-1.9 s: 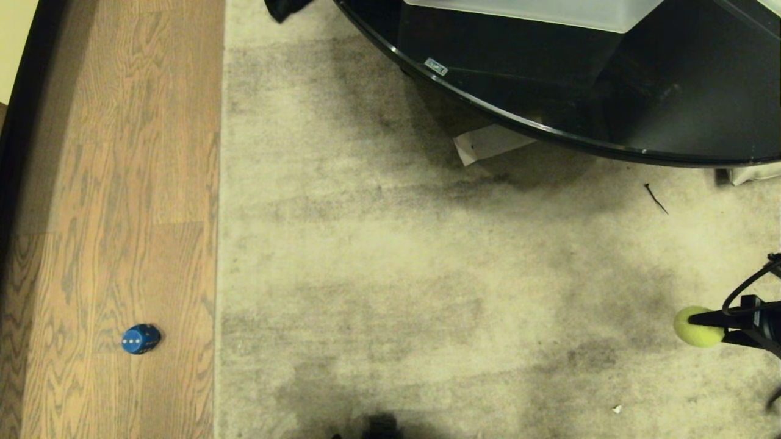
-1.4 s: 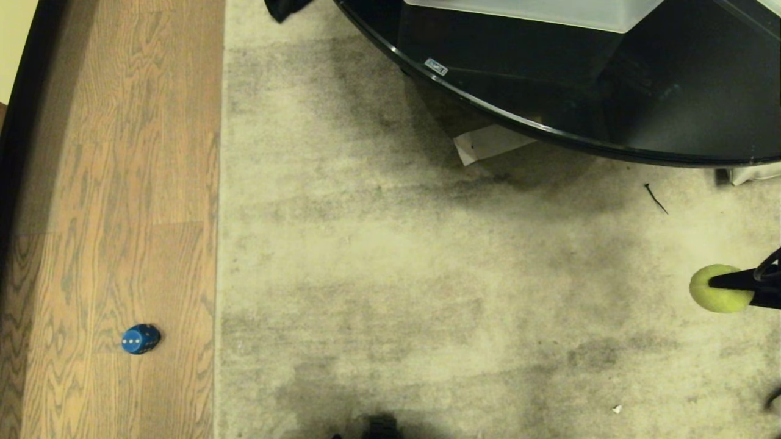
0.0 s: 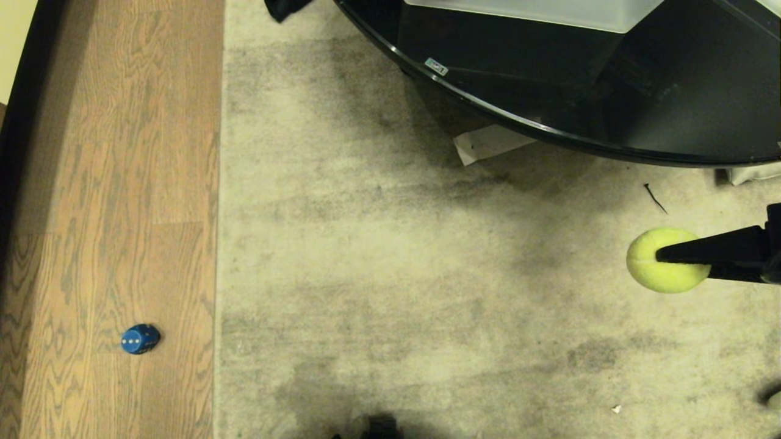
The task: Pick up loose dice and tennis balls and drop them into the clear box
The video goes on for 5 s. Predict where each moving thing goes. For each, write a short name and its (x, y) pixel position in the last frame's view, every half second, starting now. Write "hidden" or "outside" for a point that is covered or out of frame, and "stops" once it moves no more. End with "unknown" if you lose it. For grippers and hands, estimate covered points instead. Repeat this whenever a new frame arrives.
yellow tennis ball: (669, 260) (708, 200) (729, 140) (744, 101) (759, 74) (773, 84) hidden (779, 317) (747, 438) hidden hidden
robot's right gripper: (754, 253) outside outside outside outside outside outside outside outside outside outside

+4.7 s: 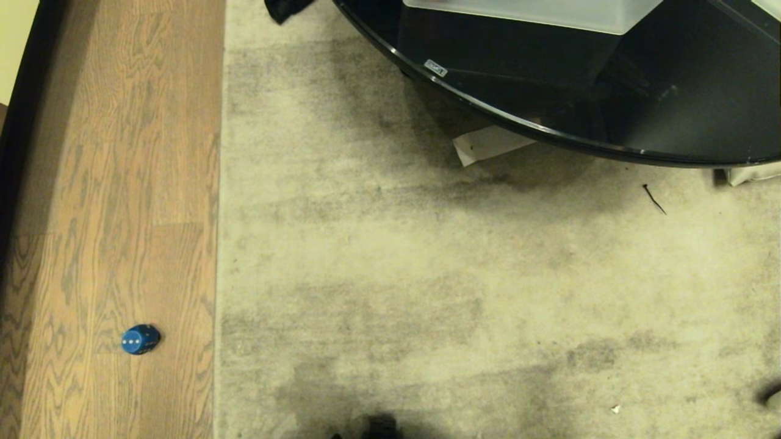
robot's left gripper: outside outside outside outside outside outside (15, 273) (28, 330) (28, 357) (48, 369) (77, 361)

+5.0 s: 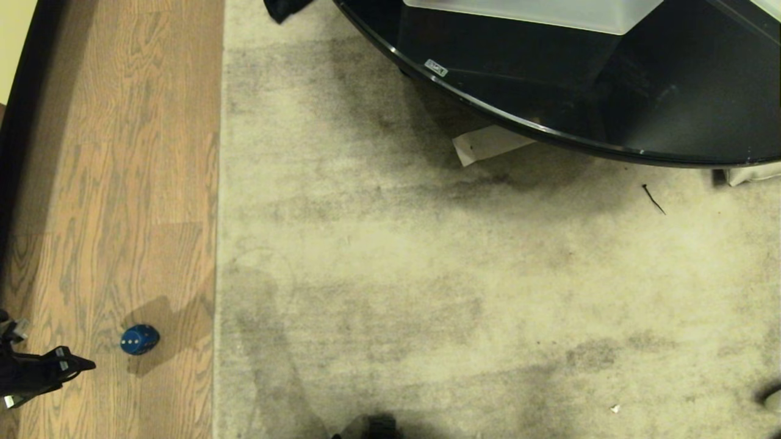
blue die: (140, 339) (140, 339) (140, 339) (140, 339) (140, 339) (139, 340) (137, 338) (121, 308) (96, 244) (68, 235) (0, 302)
robot's left gripper: (77, 361) (106, 341) (124, 323) (130, 330) (139, 329) (146, 329) (147, 329) (126, 302) (108, 233) (75, 199) outside

